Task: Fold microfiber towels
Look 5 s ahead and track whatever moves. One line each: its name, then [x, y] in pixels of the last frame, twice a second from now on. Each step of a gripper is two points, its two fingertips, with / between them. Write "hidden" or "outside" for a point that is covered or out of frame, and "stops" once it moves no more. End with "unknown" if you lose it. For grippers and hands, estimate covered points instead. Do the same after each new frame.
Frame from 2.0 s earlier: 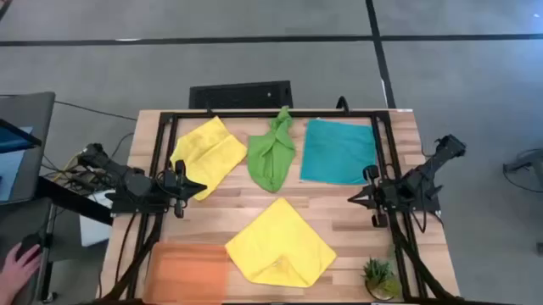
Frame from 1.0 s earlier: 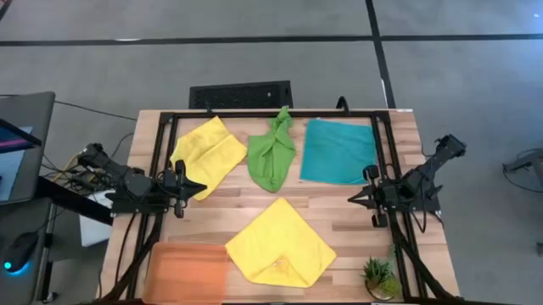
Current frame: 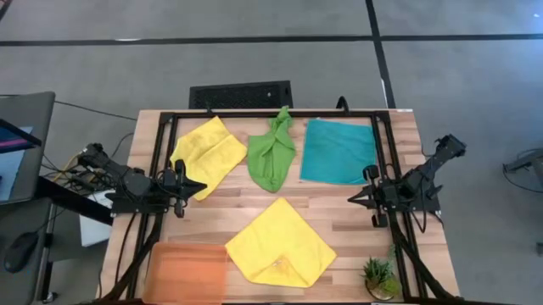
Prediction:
robot's left gripper: [208, 186]/[208, 186] [201, 172]/[201, 172] [204, 162]/[204, 162] [209, 173]/[209, 173] [210, 173]/[210, 173] [211, 167]/[211, 167] [220, 159]/[220, 159] [245, 171]/[245, 171] [260, 173]/[260, 176] [265, 177]/[264, 184] [270, 175]/[269, 182]
robot's right gripper: [348, 201]/[348, 199] [348, 201]/[348, 199] [348, 201]/[348, 199] [348, 199]/[348, 197] [349, 198]/[349, 196] [355, 169]/[355, 169] [346, 149]/[346, 149] [339, 153]/[339, 153] stops

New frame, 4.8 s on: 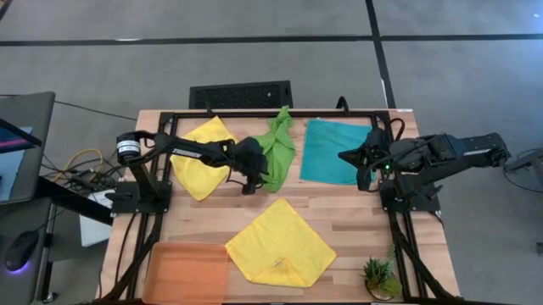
green microfiber towel: [271, 153] [271, 153] [271, 153] [271, 153] [272, 152] [272, 145] [271, 142] [265, 150] [261, 166] [258, 176] [252, 180]
robot's left gripper: [270, 175]/[268, 182] [271, 175]/[269, 183] [272, 176]/[271, 184] [272, 181]/[271, 188] [268, 180]/[268, 180] [264, 153]/[264, 153] [264, 139]/[264, 139] [257, 118]/[257, 118] [253, 132]/[253, 132] [234, 154]/[234, 154] [221, 159]/[221, 159]
robot's right gripper: [339, 155]/[339, 154] [339, 155]/[339, 155] [339, 155]/[339, 155] [339, 156]/[339, 155] [339, 156]/[339, 156] [336, 157]/[336, 156] [312, 155]/[315, 148] [303, 149]/[307, 137] [281, 151]/[282, 140] [274, 145]/[275, 134] [281, 139]/[282, 129]

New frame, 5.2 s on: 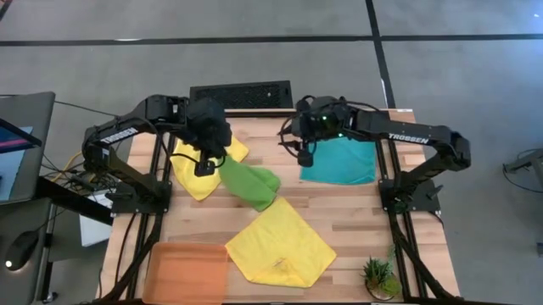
green microfiber towel: [249, 181] [255, 176] [261, 175] [261, 173] [259, 166] [258, 161] [259, 162] [256, 156] [245, 154] [253, 160] [254, 165]
robot's left gripper: [227, 154]/[227, 154] [242, 143]/[242, 143] [255, 143]/[255, 143] [255, 136]/[255, 136] [250, 125]/[250, 125] [249, 124]/[249, 124] [252, 121]/[252, 121] [240, 112]/[240, 112] [236, 115]/[236, 115] [240, 124]/[240, 124] [245, 131]/[245, 131]
robot's right gripper: [279, 144]/[279, 134] [273, 144]/[272, 134] [263, 151]/[261, 141] [264, 161]/[260, 151] [268, 162]/[264, 153] [267, 158]/[264, 151] [267, 158]/[264, 151] [274, 163]/[272, 157] [273, 161]/[271, 154] [259, 144]/[258, 135] [256, 143]/[254, 129]

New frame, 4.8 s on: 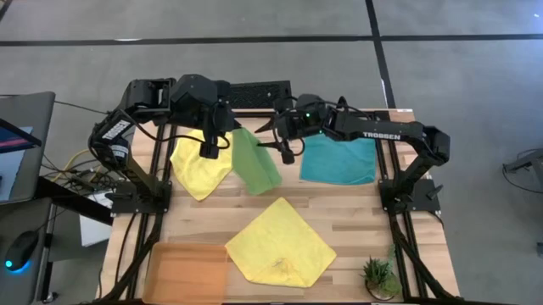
green microfiber towel: [255, 164] [252, 168] [257, 163] [255, 158] [256, 156] [259, 154] [260, 151] [258, 149] [258, 147] [262, 144] [273, 134]
robot's left gripper: [240, 126]/[240, 126] [248, 132]/[248, 132] [250, 124]/[250, 124] [247, 117]/[247, 117] [250, 110]/[250, 110] [242, 106]/[242, 106] [238, 104]/[238, 104] [236, 106]/[236, 106] [233, 109]/[233, 109] [231, 125]/[231, 125] [230, 128]/[230, 128]
robot's right gripper: [258, 145]/[256, 131] [257, 148]/[253, 134] [260, 155]/[256, 142] [265, 160]/[262, 150] [263, 162]/[259, 153] [266, 165]/[264, 159] [276, 169]/[274, 164] [282, 171]/[280, 167] [284, 168]/[284, 167] [294, 138]/[294, 138] [310, 116]/[310, 116]

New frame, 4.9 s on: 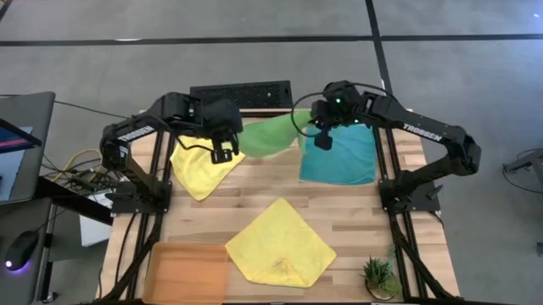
green microfiber towel: [272, 136] [276, 128] [279, 130] [281, 146] [282, 157] [280, 149] [277, 136] [277, 132] [279, 149] [280, 166] [281, 174]
robot's left gripper: [231, 131]/[231, 131] [231, 116]/[231, 116] [234, 137]/[234, 137] [231, 170]/[231, 170] [230, 171]/[230, 171] [228, 160]/[228, 160] [234, 123]/[234, 123] [237, 129]/[237, 129] [236, 167]/[236, 167] [234, 190]/[234, 190] [234, 196]/[234, 196]
robot's right gripper: [307, 121]/[307, 120] [316, 107]/[316, 107] [316, 125]/[317, 125] [326, 153]/[326, 152] [330, 133]/[330, 133] [323, 116]/[323, 116] [326, 101]/[326, 101] [331, 115]/[331, 115] [332, 151]/[332, 151] [331, 175]/[331, 175] [333, 191]/[333, 191]

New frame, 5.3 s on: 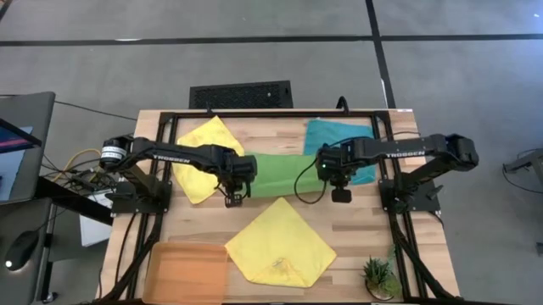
robot's left gripper: [239, 187]/[239, 187] [244, 169]/[244, 169] [248, 158]/[248, 158] [244, 148]/[247, 153] [245, 153]/[247, 162] [246, 181]/[245, 190] [250, 182]/[249, 191] [245, 178]/[245, 187] [247, 181]/[246, 190] [245, 178]/[245, 178] [254, 160]/[254, 160]
robot's right gripper: [332, 183]/[332, 183] [330, 171]/[330, 171] [328, 169]/[328, 168] [328, 168]/[329, 160] [327, 169]/[330, 157] [323, 167]/[326, 157] [323, 168]/[326, 157] [323, 167]/[326, 157] [322, 167]/[326, 156] [326, 169]/[330, 158] [329, 169]/[333, 158]

